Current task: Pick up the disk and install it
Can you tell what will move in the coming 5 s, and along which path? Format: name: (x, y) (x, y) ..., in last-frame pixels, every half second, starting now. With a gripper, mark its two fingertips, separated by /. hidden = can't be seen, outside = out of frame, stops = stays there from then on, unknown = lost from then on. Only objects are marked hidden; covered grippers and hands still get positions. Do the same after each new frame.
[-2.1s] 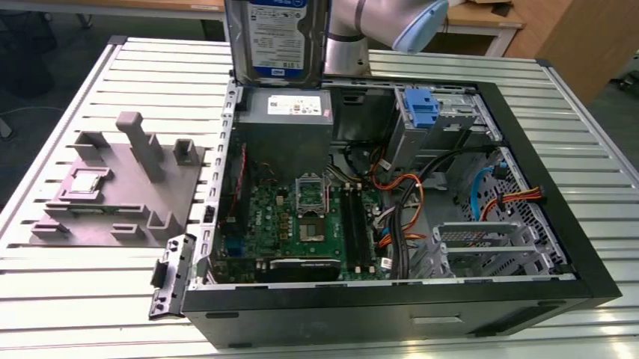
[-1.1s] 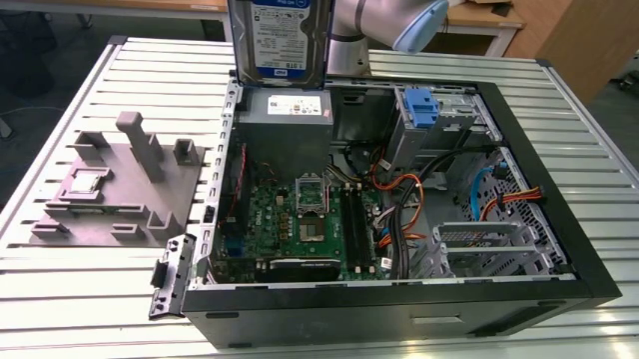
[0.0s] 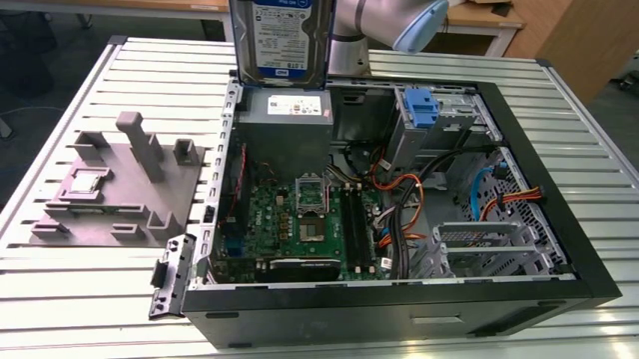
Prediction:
hard disk in blue caddy: (283, 32) (284, 32) (286, 32) (290, 32) (293, 32) (296, 32) (298, 32) (301, 32) (303, 32) stops
gripper: outside outside outside outside outside outside outside outside outside/(272, 0) stops

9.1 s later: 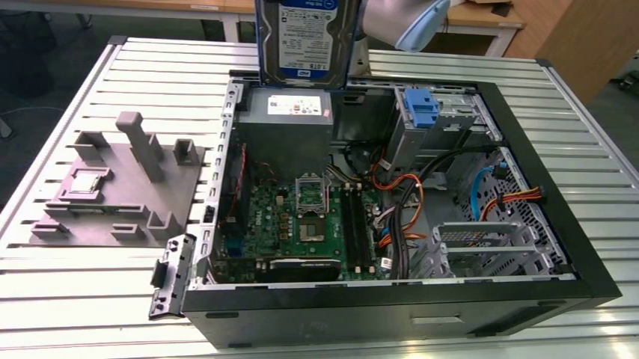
hard disk in blue caddy: (308, 32) (310, 33) (313, 33) (315, 34) (318, 35) (321, 36) (323, 37) (325, 38) (328, 39) stops
gripper: outside/(277, 0) outside/(281, 1) outside/(282, 2) outside/(282, 3) outside/(288, 4) outside/(291, 5) outside/(291, 7) outside/(292, 8) outside/(298, 8) stops

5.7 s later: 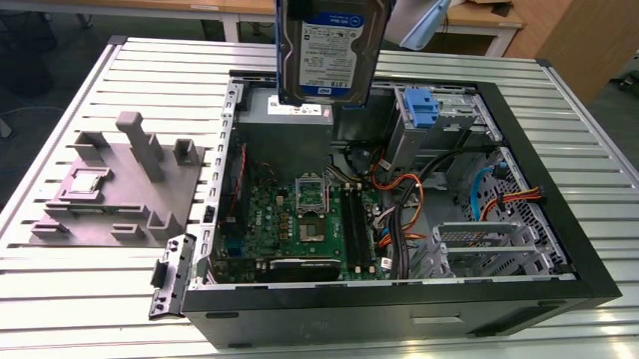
hard disk in blue caddy: (332, 46) (332, 49) (334, 51) (339, 52) (346, 53) (350, 53) (350, 54) (350, 55) (351, 56) (354, 57) (357, 57)
gripper: (301, 4)/(300, 18) (301, 7)/(300, 21) (301, 10)/(300, 24) (306, 10)/(305, 24) (318, 11)/(317, 25) (319, 11)/(318, 25) (319, 11)/(319, 26) (319, 13)/(319, 27) (319, 14)/(319, 29) (319, 14)/(319, 29) (326, 15)/(326, 30)

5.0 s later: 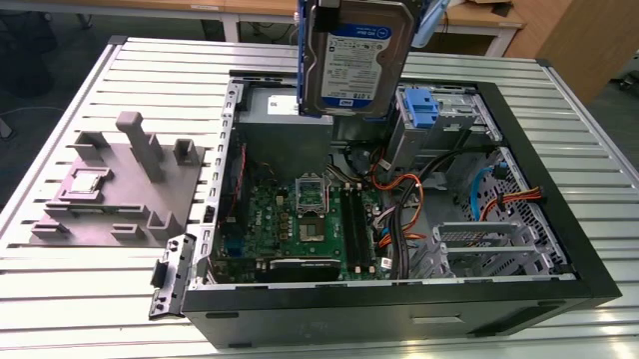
hard disk in blue caddy: (357, 57) (358, 57) (358, 57) (359, 59) (360, 62) (362, 68) (378, 71) (388, 76) (394, 82) (399, 92) (403, 102)
gripper: (326, 15)/(326, 30) (327, 15)/(327, 30) (327, 15)/(327, 30) (327, 17)/(327, 32) (328, 21)/(328, 37) (329, 28)/(329, 44) (343, 32)/(345, 48) (357, 34)/(359, 51) (361, 42)/(364, 59) (365, 54)/(367, 72) (368, 66)/(370, 85)

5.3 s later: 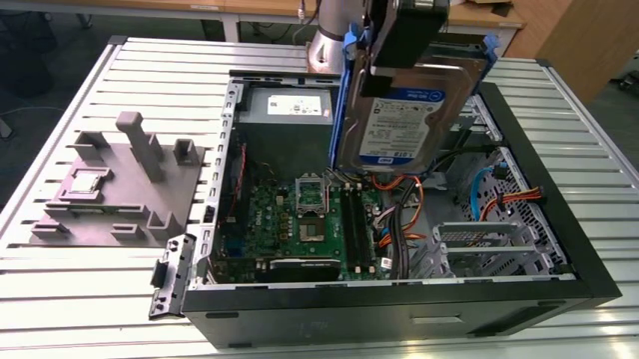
hard disk in blue caddy: (405, 109) (422, 112) (435, 118) (441, 125) (448, 132) (456, 137) (465, 141) (475, 145) (484, 150) (493, 155) (502, 161)
gripper: (370, 72)/(373, 92) (385, 78)/(389, 98) (402, 80)/(406, 101) (407, 87)/(412, 108) (413, 98)/(418, 120) (420, 106)/(426, 129) (433, 110)/(439, 132) (444, 113)/(451, 136) (451, 120)/(459, 143) (456, 129)/(465, 153) (469, 134)/(478, 158)

